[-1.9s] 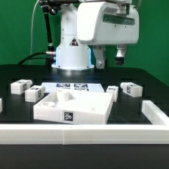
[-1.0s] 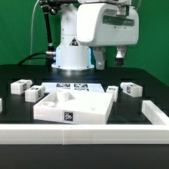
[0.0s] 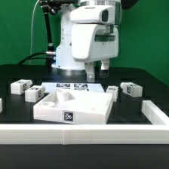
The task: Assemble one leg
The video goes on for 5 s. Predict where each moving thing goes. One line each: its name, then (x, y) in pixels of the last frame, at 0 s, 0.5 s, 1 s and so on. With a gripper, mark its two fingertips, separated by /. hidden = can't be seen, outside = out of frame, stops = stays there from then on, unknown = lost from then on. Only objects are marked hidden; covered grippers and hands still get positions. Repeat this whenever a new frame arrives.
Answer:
white square tabletop: (74, 106) (74, 106) (74, 106) (74, 106) (73, 107) (71, 107) (69, 107) (73, 110) (87, 112) (109, 114) (120, 115)
gripper: (93, 81)/(103, 77) (93, 82)/(103, 78) (90, 90)/(99, 85) (86, 99)/(95, 92) (88, 99)/(94, 94) (90, 97)/(91, 96) (90, 97)/(91, 96) (88, 98)/(88, 98) (90, 99)/(90, 99) (110, 101)/(109, 101) (118, 103)/(117, 102)

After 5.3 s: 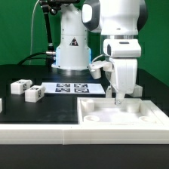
gripper: (119, 105)/(116, 100) (120, 106)/(115, 99) (127, 90)/(125, 85) (135, 83)/(135, 79) (131, 84)/(142, 81) (137, 84)/(155, 81) (135, 85)/(154, 82) (135, 86)/(153, 83) (128, 90)/(146, 87) (126, 91)/(144, 88) (131, 90)/(139, 89)

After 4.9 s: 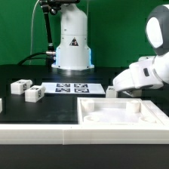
white table leg with tags: (131, 90) (132, 83) (135, 72) (138, 68) (140, 67) (143, 67) (142, 63) (143, 70) (149, 77) (150, 86) (150, 94)
gripper: (131, 90)/(139, 89) (131, 90)/(139, 89) (134, 66)/(142, 65) (136, 70)/(145, 69) (137, 63)/(147, 62) (138, 63)/(148, 62) (134, 57)/(145, 57) (140, 56)/(151, 56) (147, 68)/(159, 67) (141, 78)/(153, 77) (143, 86)/(155, 85)

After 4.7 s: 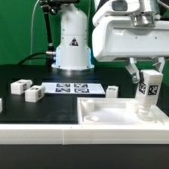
white table leg with tags: (149, 91) (152, 97) (150, 103) (150, 104) (151, 104) (151, 104) (151, 104) (151, 104) (151, 104) stops
gripper: (142, 81)/(154, 81) (144, 88)/(156, 87) (144, 95)/(156, 94) (140, 95)/(160, 94) (136, 95)/(163, 94) (138, 85)/(165, 84) (139, 91)/(165, 87) (136, 90)/(162, 85) (143, 90)/(166, 86) (148, 89)/(161, 87) (147, 88)/(162, 87)

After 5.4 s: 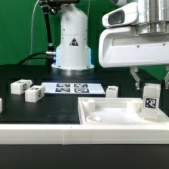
gripper: (145, 89)/(161, 88) (146, 88)/(159, 89) (141, 89)/(164, 90) (140, 91)/outside (141, 93)/outside (147, 93)/(164, 91) (149, 93)/(161, 91) (145, 93)/(161, 93) (145, 92)/(159, 94) (137, 92)/(167, 94) (136, 92)/outside

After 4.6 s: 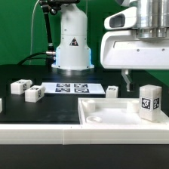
gripper: (137, 91)/(167, 94) (137, 92)/outside (138, 95)/(165, 93) (145, 95)/(158, 94) (143, 94)/(158, 94) (145, 94)/(160, 95) (148, 93)/(160, 96) (139, 92)/(167, 96) (134, 95)/(167, 96) (135, 99)/(165, 98) (143, 98)/(157, 98)

